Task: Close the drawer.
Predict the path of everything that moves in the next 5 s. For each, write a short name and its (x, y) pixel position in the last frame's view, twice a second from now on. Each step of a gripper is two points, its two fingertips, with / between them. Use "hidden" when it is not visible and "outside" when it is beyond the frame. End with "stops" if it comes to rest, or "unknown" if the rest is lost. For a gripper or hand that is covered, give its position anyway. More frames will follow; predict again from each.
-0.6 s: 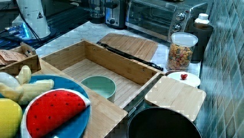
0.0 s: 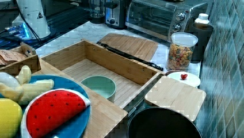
wooden drawer with black handle: (102, 78) (102, 78) (102, 78) (102, 78) (102, 78) (102, 78) (99, 80) (92, 85) (85, 90) (71, 100) (57, 111)
black robot gripper: outside outside (130, 48)/(133, 49) (133, 50)/(136, 50) (139, 51)/(142, 52) (137, 52)/(141, 53) (134, 55)/(137, 56) (128, 62)/(131, 63) (122, 69)/(125, 70) (108, 78)/(111, 79) (95, 88)/(98, 89)

